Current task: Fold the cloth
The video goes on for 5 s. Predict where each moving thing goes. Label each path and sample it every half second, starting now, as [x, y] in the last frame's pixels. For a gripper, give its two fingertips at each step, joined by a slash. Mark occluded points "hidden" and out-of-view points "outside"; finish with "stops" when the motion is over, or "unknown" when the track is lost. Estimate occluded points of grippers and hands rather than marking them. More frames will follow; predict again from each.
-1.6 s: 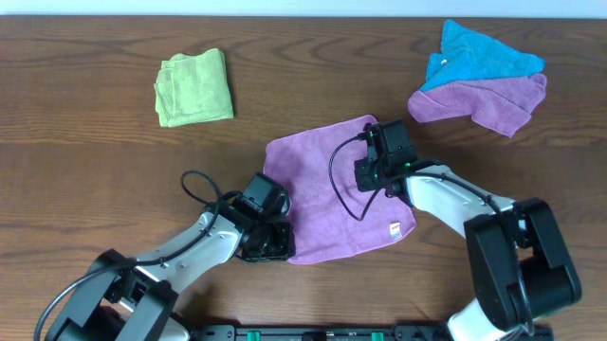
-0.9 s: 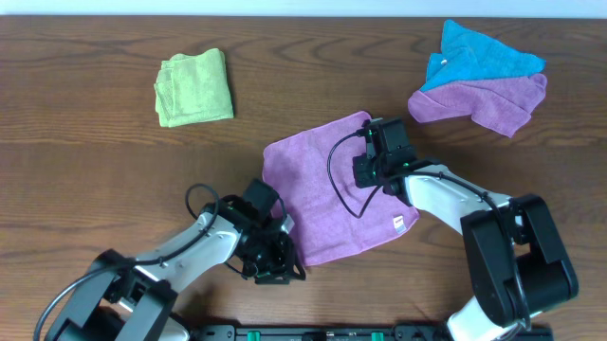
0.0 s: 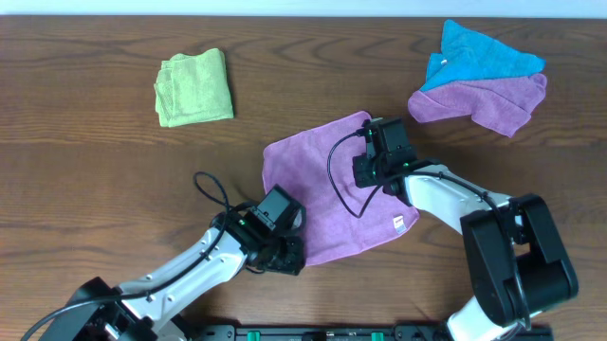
purple cloth with white tag: [338, 189] [338, 188] [338, 187] [340, 189] [340, 189] [343, 184] [343, 182] [344, 180] [351, 181] [357, 181] [360, 179]
robot's left gripper: [288, 261]/[305, 264] [288, 255]/[305, 257] [294, 255]/[310, 255] [313, 264]/[314, 264] [312, 265]/[313, 265] [331, 271]/[334, 271] [318, 275]/[344, 276] [323, 260]/[347, 262] [353, 258]/[358, 258] [377, 273]/[379, 273] [354, 289]/[378, 290]
robot's right gripper: [363, 165]/[363, 165] [363, 163]/[363, 163] [361, 155]/[361, 155] [362, 151]/[362, 151] [363, 154]/[363, 154] [357, 139]/[357, 139] [358, 138]/[358, 138] [358, 137]/[358, 137] [358, 137]/[358, 137] [360, 134]/[360, 134] [355, 134]/[363, 133]

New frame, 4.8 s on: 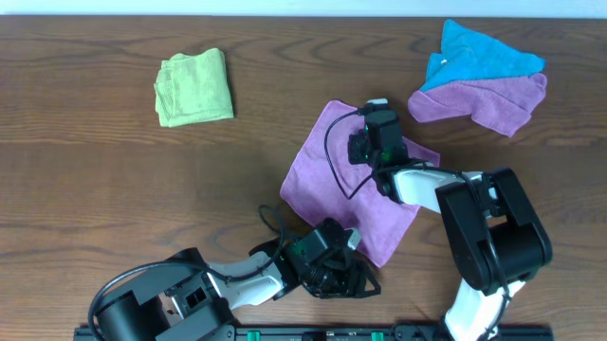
purple cloth with white tag: [358, 180] [361, 177] [361, 177] [361, 177] [361, 177] [361, 177] [353, 180] [337, 181] [321, 179] [312, 181] [309, 181]
robot's left gripper: [356, 291]/[379, 291] [332, 262]/[365, 264] [304, 218]/[337, 223] [284, 178]/[320, 186] [295, 187]/[329, 195] [288, 190]/[322, 200] [276, 193]/[312, 203] [266, 203]/[303, 212] [242, 223]/[281, 227] [244, 224]/[284, 225] [248, 208]/[287, 211]
robot's right gripper: [361, 134]/[361, 134] [331, 138]/[368, 133] [345, 158]/[385, 161] [366, 173]/[408, 180] [398, 168]/[439, 179] [398, 167]/[433, 176] [415, 174]/[415, 174] [389, 157]/[389, 157] [364, 146]/[364, 146] [335, 145]/[356, 138] [339, 174]/[377, 173]

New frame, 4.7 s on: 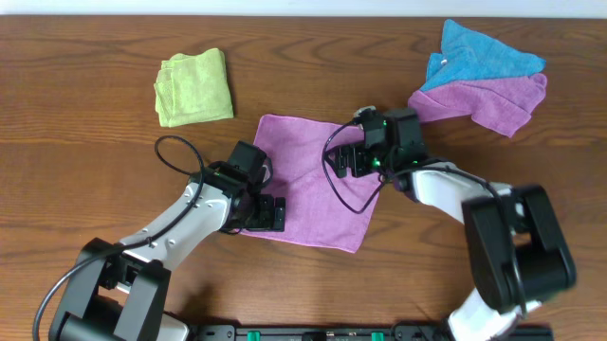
robot's left gripper: [245, 222]/[284, 223] [253, 194]/[292, 199] [233, 173]/[272, 181] [215, 169]/[255, 174] stops
robot's right gripper: [324, 155]/[357, 147] [332, 199]/[371, 202] [324, 245]/[360, 259] [311, 243]/[342, 266] [312, 230]/[343, 252] [340, 234]/[377, 255] [343, 239]/[379, 261] [339, 239]/[367, 272] [335, 225]/[356, 260] [354, 221]/[371, 252] [366, 240]/[366, 240]

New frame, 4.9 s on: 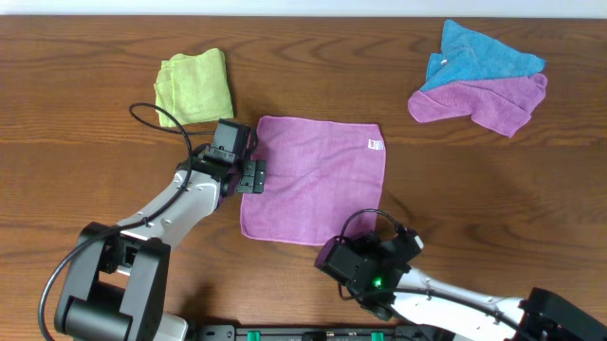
purple cloth with white tag: [315, 182] [320, 185] [321, 185] [323, 186] [323, 186] [323, 186] [323, 185] [325, 184] [327, 183] stops
robot's left gripper: [216, 168]/[256, 173] [211, 184]/[251, 190] [222, 227]/[262, 228] [237, 242]/[272, 232] [257, 236]/[275, 229] [260, 236]/[261, 236] [257, 234]/[258, 234] [260, 228]/[261, 228] [262, 224]/[263, 224] [268, 216]/[269, 216] [270, 232]/[271, 232]
robot's right gripper: [366, 239]/[367, 240] [376, 247]/[376, 247] [375, 245]/[375, 245] [378, 238]/[378, 238] [375, 232]/[375, 232] [375, 232]/[375, 232] [378, 230]/[390, 240] [369, 234]/[376, 243] [371, 242]/[371, 242] [381, 236]/[381, 236] [374, 221]/[375, 221]

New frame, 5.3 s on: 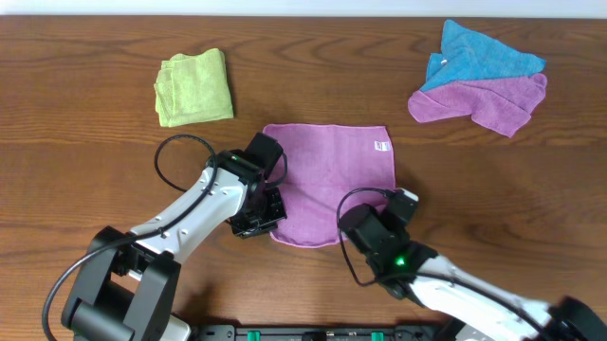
purple cloth with white tag: [330, 184] [329, 182] [329, 181] [329, 180] [329, 181] [328, 180] [328, 179] [328, 179] [328, 177] [327, 171] [326, 163]
robot's left gripper: [272, 229]/[273, 229] [273, 228]/[274, 228] [275, 224]/[276, 223] [275, 221]/[276, 221] [275, 221]/[276, 220] [275, 220]/[276, 220] [275, 219]/[276, 219] [275, 219]/[276, 219] [276, 215]/[277, 215] [277, 192]/[277, 192] [277, 173]/[278, 173]
robot's right gripper: [368, 215]/[371, 217] [339, 186]/[376, 203] [334, 199]/[371, 217] [358, 214]/[377, 231] [356, 209]/[383, 239] [341, 188]/[362, 204] [346, 191]/[357, 200] [354, 192]/[354, 192] [363, 196]/[363, 196] [386, 198]/[386, 198] [388, 174]/[388, 174]

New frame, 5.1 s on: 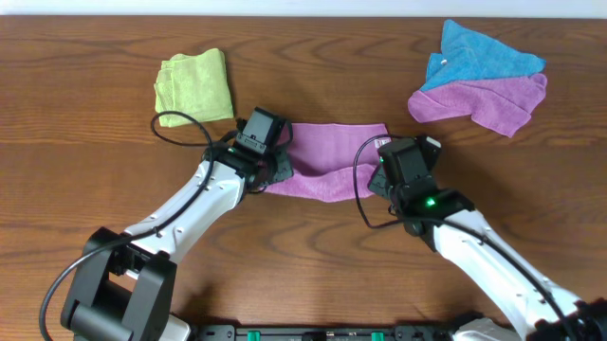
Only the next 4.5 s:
robot's left gripper: [278, 167]/[279, 166] [266, 157]/[267, 156] [267, 138]/[268, 138] [268, 141]/[270, 140] [248, 142]/[284, 129] [248, 135]/[288, 126] [253, 124]/[288, 127] [271, 117]/[301, 125] [272, 120]/[301, 129] [279, 122]/[306, 132]
robot's right gripper: [389, 172]/[389, 172] [385, 156]/[385, 156] [383, 155]/[383, 155] [387, 148]/[387, 148] [367, 131]/[406, 147] [364, 137]/[405, 149] [349, 164]/[391, 170] stops

